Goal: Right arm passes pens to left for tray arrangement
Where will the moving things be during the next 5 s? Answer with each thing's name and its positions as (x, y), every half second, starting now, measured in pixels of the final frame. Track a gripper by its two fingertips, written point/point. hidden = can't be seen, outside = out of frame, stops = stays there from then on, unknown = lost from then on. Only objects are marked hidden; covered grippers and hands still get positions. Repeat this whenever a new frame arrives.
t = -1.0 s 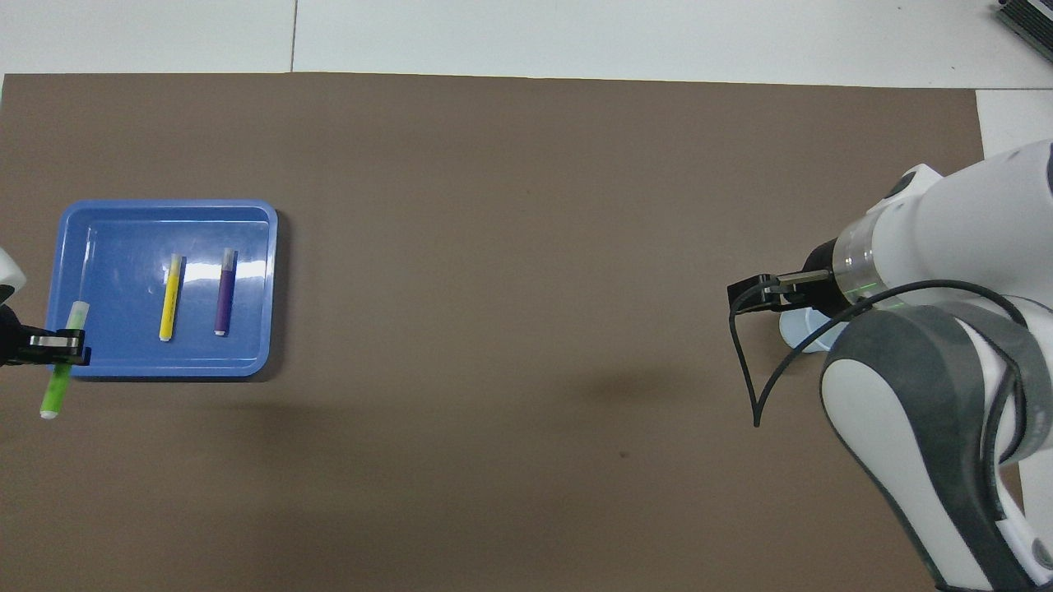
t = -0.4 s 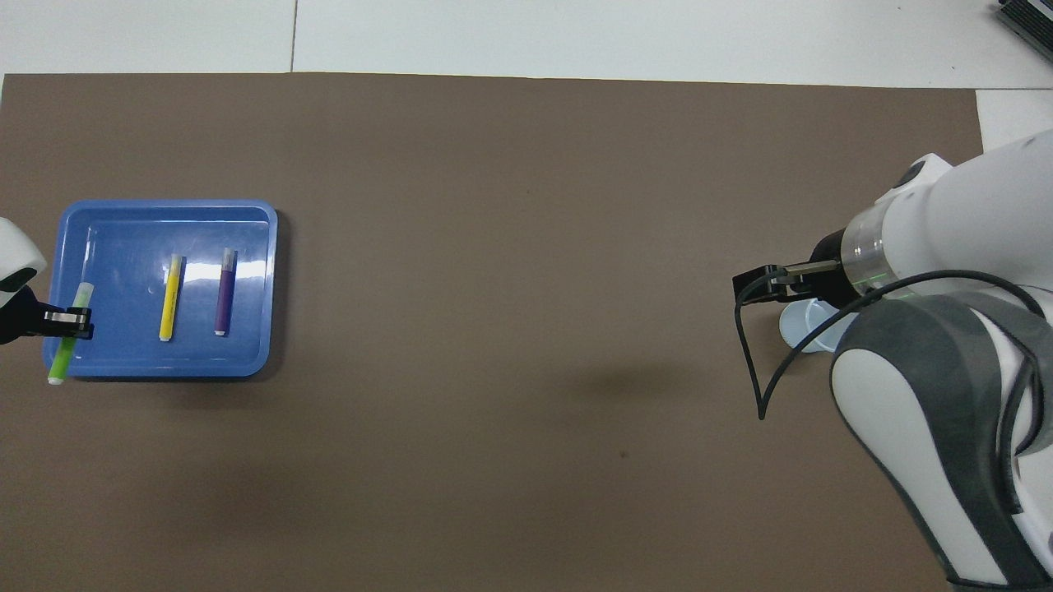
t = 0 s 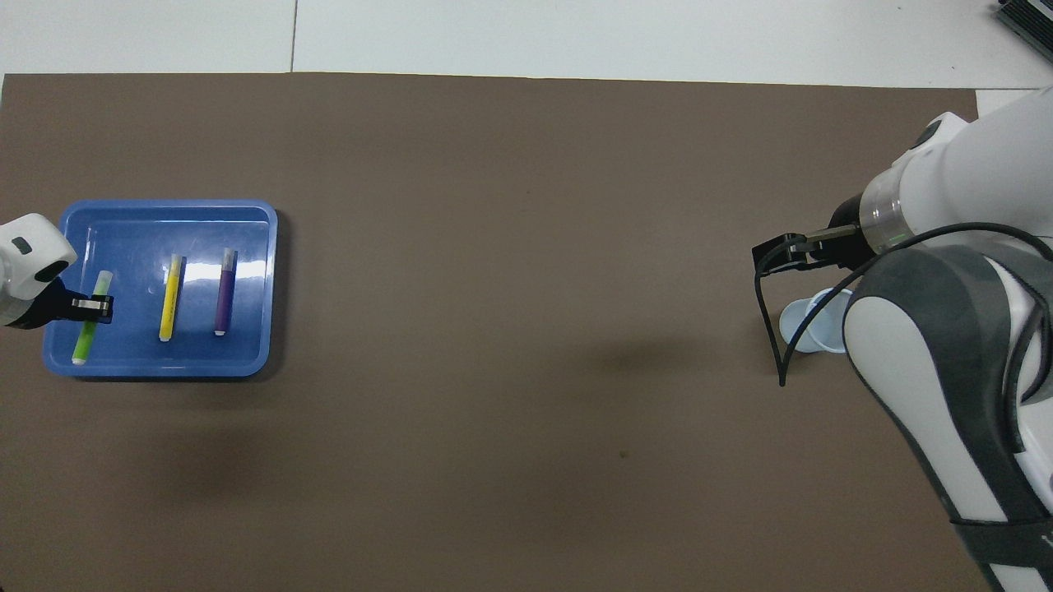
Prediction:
green pen: (92, 317) (111, 309) (109, 304) stops
robot's left gripper: (102, 314)/(89, 314) (124, 305)/(112, 305) (118, 300)/(106, 299) (135, 297)/(90, 292) (140, 293)/(77, 286) (122, 275)/(57, 269) (102, 239)/(26, 237) (120, 232)/(35, 234) (119, 243)/(29, 248) (163, 268)/(67, 273) (131, 271)/(39, 284)
robot's right gripper: (837, 259)/(763, 267) (848, 268)/(774, 276) (846, 269)/(772, 276) (848, 268)/(773, 275) (860, 275)/(783, 283) (866, 281)/(788, 288) (883, 279)/(804, 284) (929, 275)/(845, 276) stops

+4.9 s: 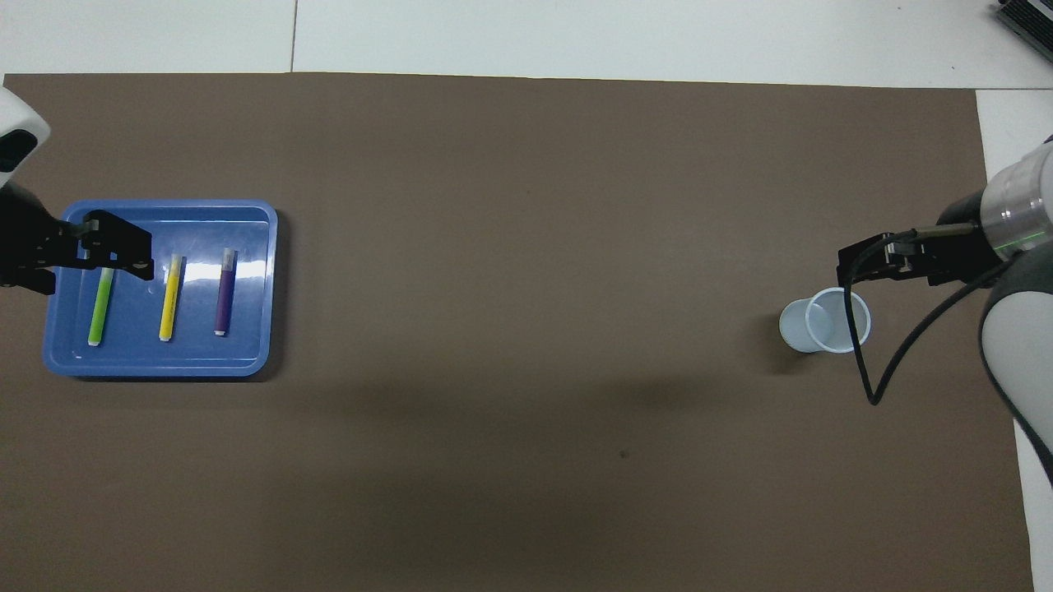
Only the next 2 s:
robot's left gripper: (145, 269)/(51, 283) (113, 275)/(20, 283) (133, 277)/(40, 282) stops

